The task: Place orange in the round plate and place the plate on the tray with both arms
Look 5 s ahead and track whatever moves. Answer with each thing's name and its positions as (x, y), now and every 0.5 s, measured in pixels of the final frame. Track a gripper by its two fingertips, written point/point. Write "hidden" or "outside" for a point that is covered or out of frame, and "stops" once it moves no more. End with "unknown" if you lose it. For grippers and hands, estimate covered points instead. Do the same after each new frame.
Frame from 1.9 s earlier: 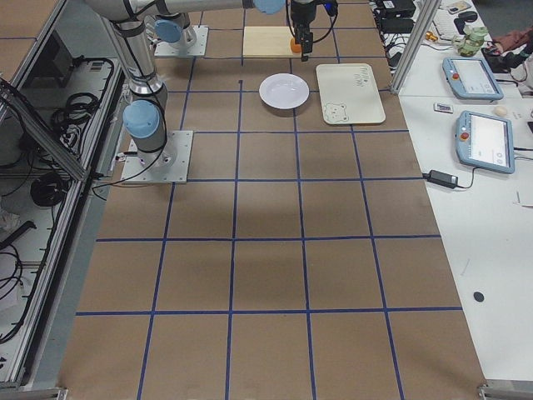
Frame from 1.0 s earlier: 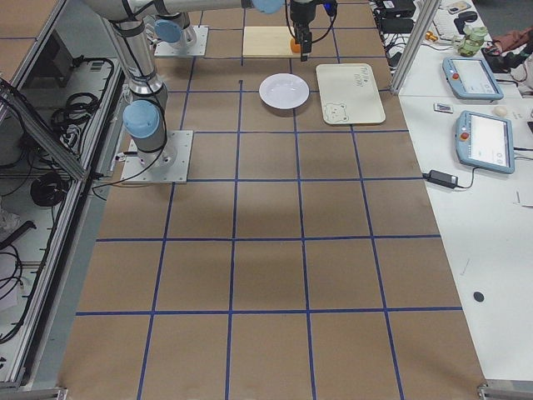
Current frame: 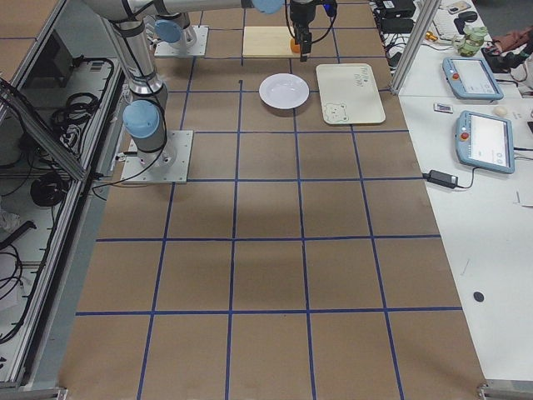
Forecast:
orange: (297, 46) (297, 46) (297, 46) (297, 46) (298, 46) hidden hidden hidden hidden hidden (291, 67)
robot's left gripper: outside outside outside/(294, 8) (294, 24)/(293, 35) (294, 39)/(293, 49) (295, 40)/(293, 51) (297, 38)/(296, 50) (301, 39)/(300, 51) (304, 40)/(303, 50) (305, 44)/(304, 54) (292, 66)/(296, 75)

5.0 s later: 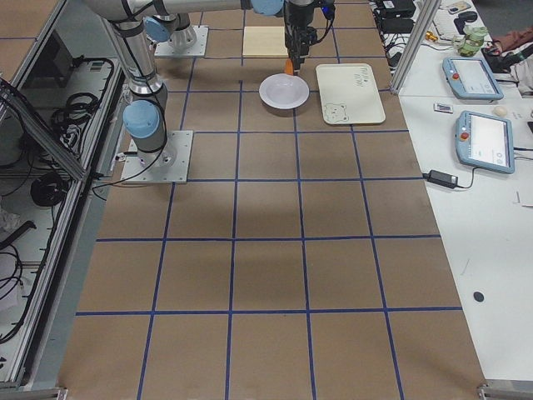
orange: (291, 67) (283, 81) (280, 89) (281, 92) (282, 95) (282, 96) (281, 96) (279, 95) stops
robot's left gripper: (293, 65)/(296, 74) (280, 82)/(285, 91) (284, 78)/(290, 89) (293, 53)/(298, 63) (292, 11)/(296, 22) outside/(286, 5) outside outside stops
robot's right gripper: (296, 47)/(301, 63) (292, 51)/(296, 66) (294, 54)/(298, 70) (300, 67)/(302, 86) (296, 89)/(296, 108) (292, 97)/(290, 115) (292, 98)/(291, 116) (291, 98)/(290, 116) (288, 98)/(286, 116) (287, 98)/(284, 115) (287, 100)/(284, 112)

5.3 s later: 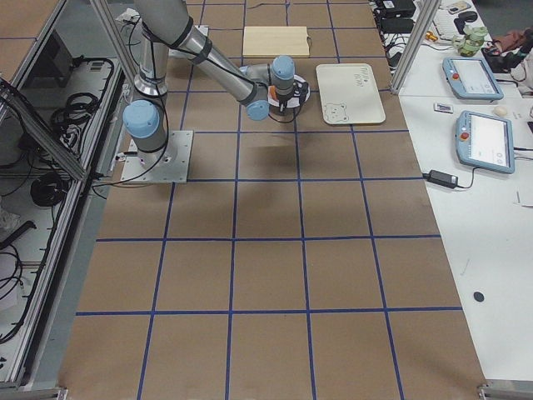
orange: (276, 93) hidden hidden hidden hidden hidden hidden (361, 76) (356, 80) (353, 82) hidden
white round plate: (285, 91) (287, 89) (290, 88) (295, 85) (309, 77) (324, 70) (343, 74) (356, 81) (352, 85) stops
robot's right gripper: (285, 103)/(284, 110) (284, 105)/(283, 108) (288, 102)/(287, 105) (290, 99)/(290, 100) (304, 88)/(304, 89) (322, 79)/(322, 80) (348, 81)/(348, 82) (353, 89)/(353, 90) (350, 92)/(350, 93) (347, 94)/(346, 95) (353, 89)/(346, 104)

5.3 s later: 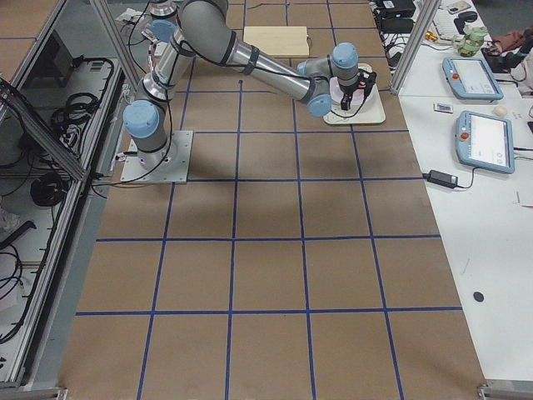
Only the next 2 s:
robot's right gripper: (355, 89)/(348, 108) (341, 83)/(338, 102) (309, 53)/(308, 71) (297, 49)/(301, 65) (297, 50)/(300, 66)

